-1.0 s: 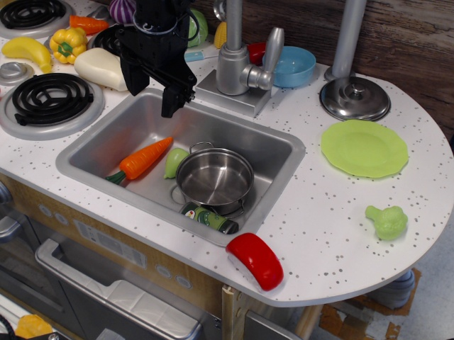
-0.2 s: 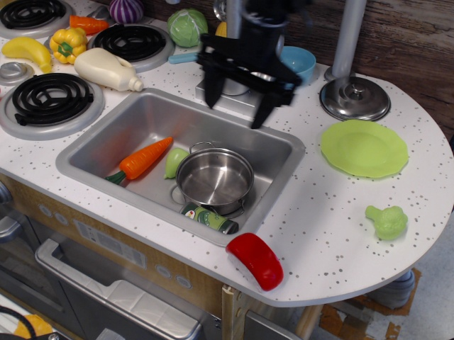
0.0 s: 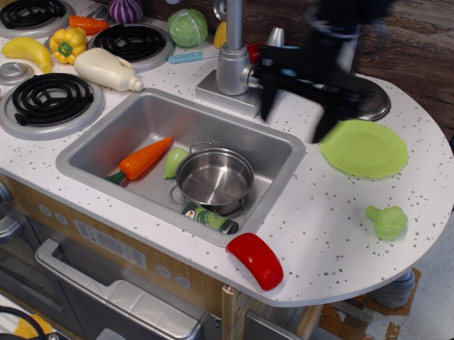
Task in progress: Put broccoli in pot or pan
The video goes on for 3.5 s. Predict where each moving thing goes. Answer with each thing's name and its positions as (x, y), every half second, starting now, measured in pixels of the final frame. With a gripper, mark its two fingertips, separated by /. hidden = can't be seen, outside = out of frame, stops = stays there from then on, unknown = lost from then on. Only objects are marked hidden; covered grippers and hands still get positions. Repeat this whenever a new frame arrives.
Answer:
light green toy broccoli: (387, 222) (387, 222) (387, 222) (387, 222) (387, 221) (345, 203) (250, 132) (218, 156)
black robot gripper: (264, 120)/(315, 142) (345, 173)/(397, 193) (369, 208)/(421, 227) (368, 219)/(415, 235) (365, 225)/(406, 237) (326, 203)/(363, 216) (235, 131)/(264, 145) (204, 155)/(230, 170)

